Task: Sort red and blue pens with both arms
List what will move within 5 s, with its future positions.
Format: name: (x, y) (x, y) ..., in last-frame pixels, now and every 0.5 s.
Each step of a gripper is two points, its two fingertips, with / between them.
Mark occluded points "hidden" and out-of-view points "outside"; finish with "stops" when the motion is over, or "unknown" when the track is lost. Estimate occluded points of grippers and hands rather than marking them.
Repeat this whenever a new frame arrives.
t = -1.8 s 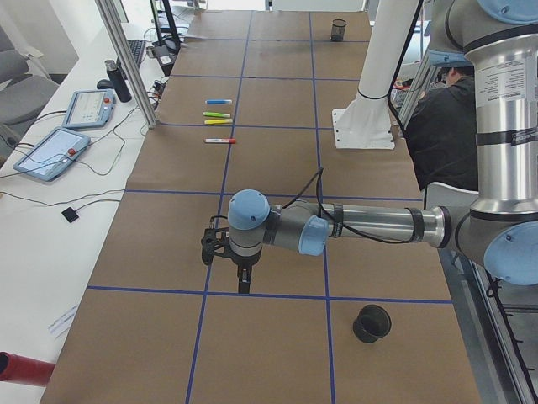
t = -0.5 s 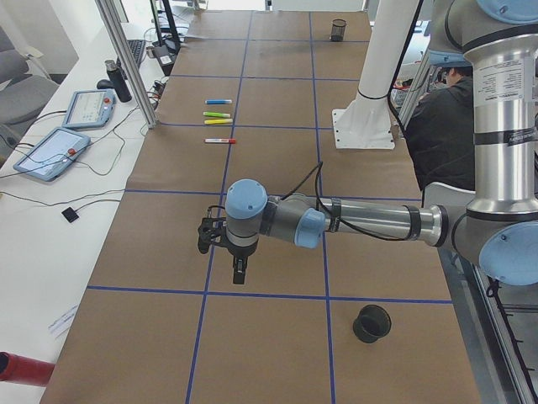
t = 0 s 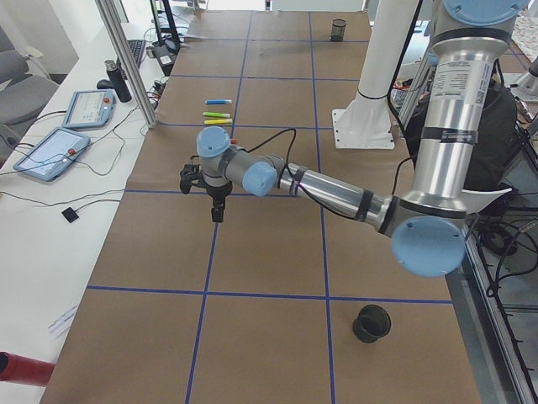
robot's left gripper: (219, 219)/(224, 196) (210, 171)/(216, 153) (204, 154)/(210, 137) (212, 142)/(218, 128) (220, 143)/(225, 130) (223, 146)/(227, 135) (225, 147)/(228, 138) (227, 145)/(230, 138) (227, 145)/(230, 139) (228, 143)/(229, 140) (225, 136)/(225, 133)
robot's right gripper: (270, 11)/(273, 5) (266, 12)/(268, 7) (253, 18)/(254, 12) (251, 28)/(251, 22) (249, 34)/(249, 27) (248, 34)/(247, 27) (247, 34)/(247, 27) (247, 34)/(247, 27) (247, 34)/(247, 28) (247, 34)/(247, 28) (243, 36)/(243, 30)

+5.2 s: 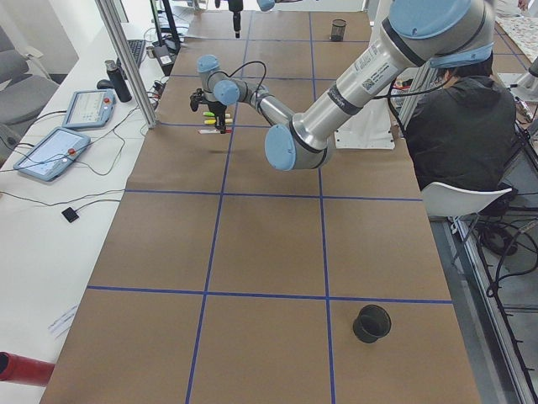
red-capped white pen: (215, 131) (204, 141) (195, 155) (186, 169) (181, 183) (180, 194) (186, 202) (193, 209) (200, 217) (209, 229) (218, 241)
robot's left gripper: (223, 134)/(224, 131) (214, 142)/(214, 140) (208, 153)/(208, 151) (197, 174)/(198, 172) (192, 183)/(194, 181) (192, 196)/(193, 193) (197, 204)/(198, 201) (206, 211)/(207, 208) (207, 211)/(208, 208) (209, 217)/(210, 214) (227, 239)/(228, 235)
robot's right gripper: (238, 41)/(239, 34) (223, 59)/(225, 51) (216, 73)/(219, 65) (215, 88)/(218, 79) (219, 98)/(221, 90) (222, 103)/(224, 95) (225, 106)/(227, 98) stops

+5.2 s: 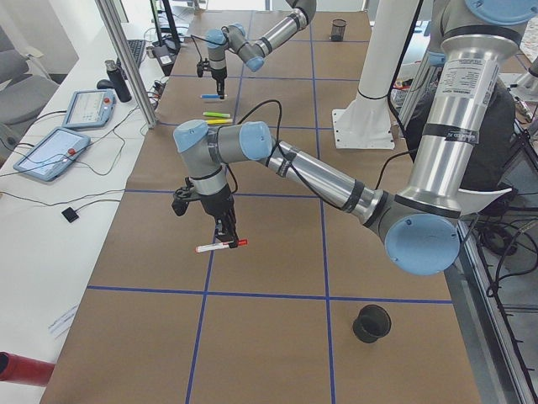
red-capped white pen: (221, 246) (256, 262) (291, 278) (325, 291) (356, 298) hidden hidden hidden hidden hidden hidden
blue pen: (214, 96) (210, 83) (206, 69) (204, 58) (208, 50) (213, 35) (217, 21) (221, 8) (224, 7) (230, 4) (237, 1)
robot's left gripper: (235, 247)/(235, 243) (258, 272)/(259, 267) (298, 287)/(297, 282) (338, 283)/(334, 279) (364, 282)/(359, 279) (378, 283)/(373, 281) (385, 288)/(379, 286) (387, 290)/(381, 289) (384, 292)/(379, 291) (387, 295)/(368, 289) (382, 296)/(350, 286)
robot's right gripper: (222, 100)/(222, 98) (215, 89)/(215, 87) (214, 74)/(214, 72) (214, 60)/(214, 58) (219, 52)/(218, 50) (223, 34)/(222, 32) (229, 16)/(228, 14) (232, 8)/(232, 6) (235, 6)/(234, 4) (240, 5)/(239, 3) (249, 0)/outside

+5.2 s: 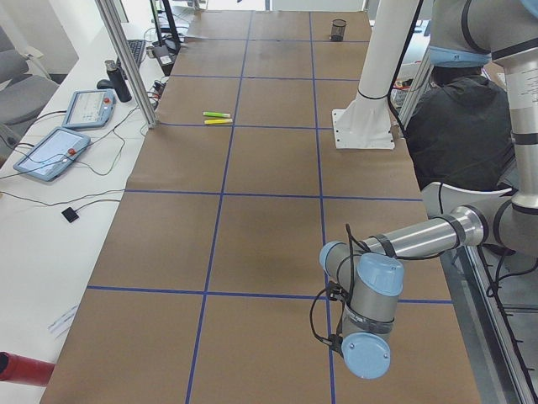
blue pen: (240, 0) (259, 1) (282, 1) (305, 2) (319, 3) (332, 4) (340, 6) (343, 7) (341, 18) (339, 29) (339, 29)
robot's left gripper: (371, 295)/(340, 283) (331, 294)/(303, 274) (288, 290)/(271, 260) (253, 283)/(243, 248) (242, 273)/(236, 240) (233, 266)/(229, 233) (229, 261)/(226, 228) (228, 256)/(226, 223) stops
robot's right gripper: outside outside (293, 1)/outside (318, 1)/outside (333, 2)/(333, 1) (339, 4)/(340, 2) (347, 5)/(348, 4) (350, 7)/(352, 6) (351, 9)/(352, 8) (350, 12)/(353, 8) (341, 13)/(348, 7)

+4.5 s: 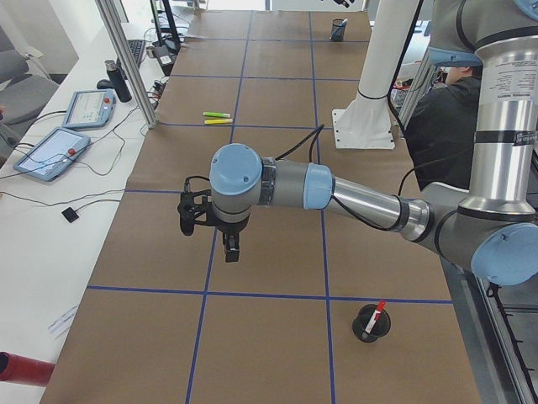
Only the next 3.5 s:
robot's left gripper: (229, 254)/(228, 221) (231, 256)/(228, 223) (234, 263)/(231, 230) (238, 277)/(234, 246) (233, 295)/(233, 263) (230, 294)/(231, 262) (225, 292)/(228, 261) (225, 293)/(228, 262)
robot's right gripper: (350, 12)/(353, 8) (341, 13)/(348, 7) (319, 14)/(325, 6) (293, 16)/(298, 8) (275, 16)/(280, 9) (264, 12)/(268, 6) stops

